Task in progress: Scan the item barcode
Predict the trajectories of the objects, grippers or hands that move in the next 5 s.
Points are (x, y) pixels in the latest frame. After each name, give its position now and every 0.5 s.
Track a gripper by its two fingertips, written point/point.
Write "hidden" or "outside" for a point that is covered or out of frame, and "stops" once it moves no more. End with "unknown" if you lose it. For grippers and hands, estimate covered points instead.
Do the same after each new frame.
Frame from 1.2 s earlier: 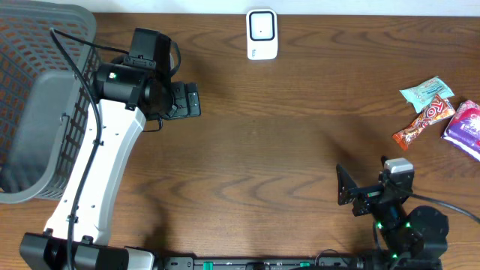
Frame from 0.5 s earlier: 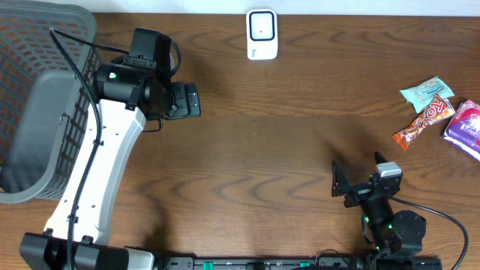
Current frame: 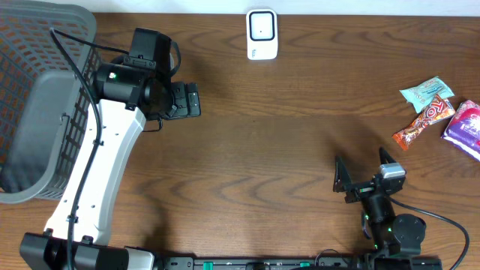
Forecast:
left gripper: (138, 107)/(191, 101) (138, 107)/(191, 101) (138, 107)/(191, 101) (138, 107)/(191, 101) (138, 107)/(191, 101) (138, 107)/(191, 101) (138, 107)/(190, 101) (137, 112)/(189, 106) (134, 149)/(185, 143) (129, 163)/(176, 158) (128, 165)/(170, 161)

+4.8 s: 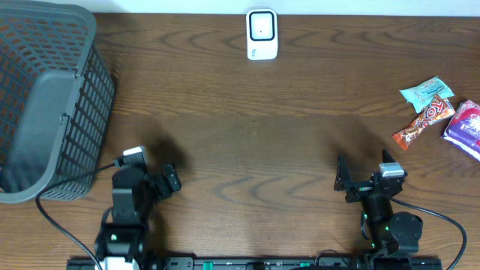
left gripper: (126, 168)/(170, 164) (131, 159)/(171, 156) (131, 152)/(170, 150) (131, 151)/(171, 151) (132, 151)/(173, 153) (131, 150)/(174, 153) (130, 150)/(173, 154) stops

